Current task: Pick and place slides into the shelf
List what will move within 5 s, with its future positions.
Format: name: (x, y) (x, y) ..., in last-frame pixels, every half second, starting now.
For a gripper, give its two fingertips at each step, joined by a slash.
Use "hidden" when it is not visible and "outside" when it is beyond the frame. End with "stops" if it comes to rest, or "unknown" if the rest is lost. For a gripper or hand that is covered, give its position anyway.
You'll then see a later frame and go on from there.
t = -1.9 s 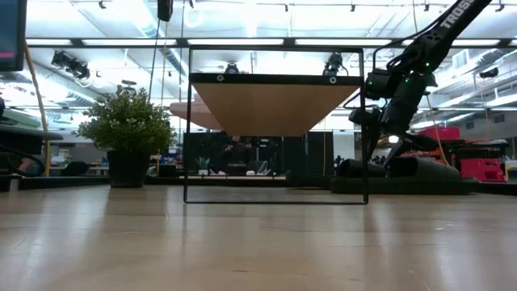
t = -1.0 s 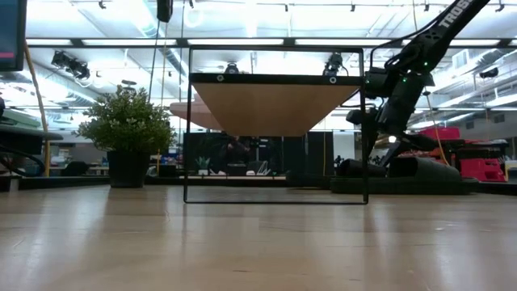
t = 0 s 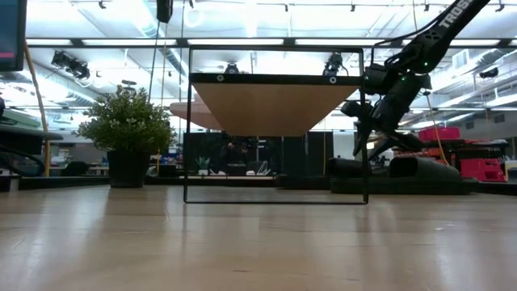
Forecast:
black slide sandal: (336, 175) (333, 175) (333, 175) (333, 175) (333, 175) (333, 176) (333, 176) (333, 177) (342, 169) (352, 150) (344, 109)
robot's right gripper: (353, 154)/(364, 161) (358, 158)/(359, 158) (359, 139)/(359, 139) (363, 122)/(372, 127) (346, 150)/(376, 163) (339, 157)/(368, 170) (346, 155)/(375, 167) (333, 160)/(360, 173) (343, 172)/(351, 176) (372, 138)/(373, 139) (383, 97)/(384, 97)

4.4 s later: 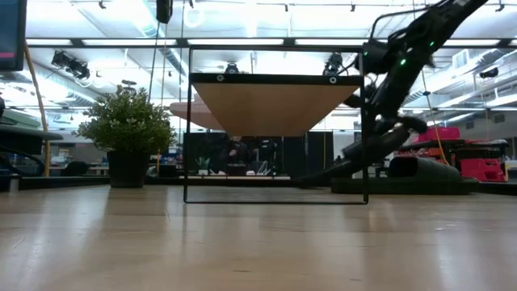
black slide sandal: (354, 158) (346, 117) (338, 76) (325, 46) (298, 63) (284, 74) (285, 76) (288, 85) stops
robot's right gripper: (365, 147)/(366, 147) (382, 103)/(383, 104) (359, 55)/(360, 56) (344, 36)/(345, 37) (317, 54)/(318, 55) (307, 69)/(308, 70) (307, 71)/(308, 72) (305, 81)/(306, 82) stops

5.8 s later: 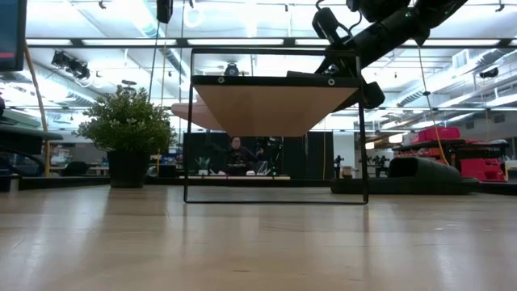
robot's right gripper: (304, 85)/(306, 88) (304, 83)/(306, 88) (302, 79)/(308, 90) (306, 75)/(317, 92) (324, 69)/(335, 86) (383, 72)/(397, 86) (427, 110)/(450, 116) (426, 125)/(451, 128) (425, 136)/(449, 139) (427, 159)/(452, 165) (435, 165)/(460, 170)

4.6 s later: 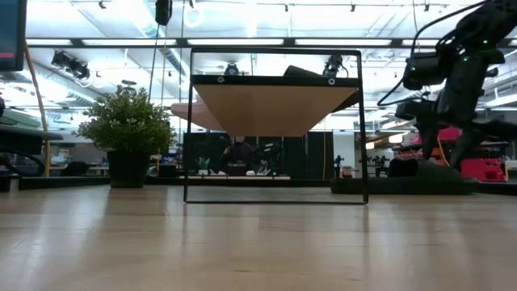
black slide sandal: (405, 178) (400, 178) (396, 179) (392, 179) (389, 179) (385, 179) (382, 161) (374, 127) (358, 68) (343, 10) (327, 12)
robot's right gripper: (427, 161)/(453, 168) (435, 165)/(460, 170) (421, 165)/(444, 174) (413, 154)/(434, 165) (409, 158)/(429, 169) (409, 166)/(420, 173) (402, 148)/(402, 149) (387, 104)/(388, 104) (375, 37)/(375, 38) outside outside

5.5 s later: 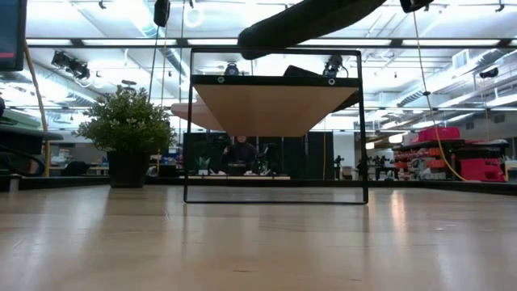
black slide sandal: (315, 18) (301, 20) (297, 24) (302, 27) (296, 26) (302, 27) (310, 36) (311, 44) (314, 51) (317, 55) (317, 55)
robot's right gripper: outside outside outside outside outside outside (346, 10)/(346, 11) (349, 18)/(350, 19) (356, 33)/(356, 34) stops

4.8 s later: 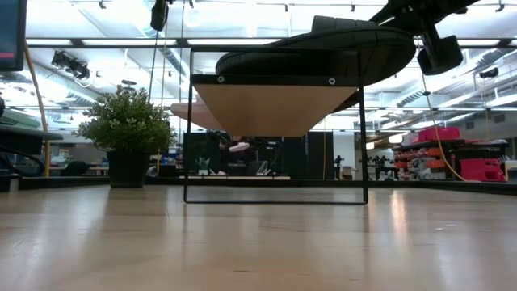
black slide sandal: (317, 55) (318, 54) (323, 63) (315, 60) (311, 61) (305, 61) (305, 68) stops
wooden shelf with black metal frame: (275, 125) (275, 125) (276, 123) (272, 123) (271, 123) (265, 124) stops
robot's left gripper: outside outside outside (217, 0)/outside (225, 6)/(226, 1) (226, 3)/(227, 0) (226, 4)/(227, 0) (225, 6)/(227, 1) (226, 5)/(226, 2) outside (211, 7)/(211, 7)
robot's right gripper: (356, 37)/(356, 38) (355, 28)/(355, 29) (368, 43)/(369, 44) (362, 39)/(362, 40) (354, 41)/(354, 41) (348, 42)/(348, 42) (353, 58)/(354, 62) (352, 45)/(358, 57) (382, 28)/(389, 47) (393, 14)/(393, 14) (411, 15)/(411, 15)

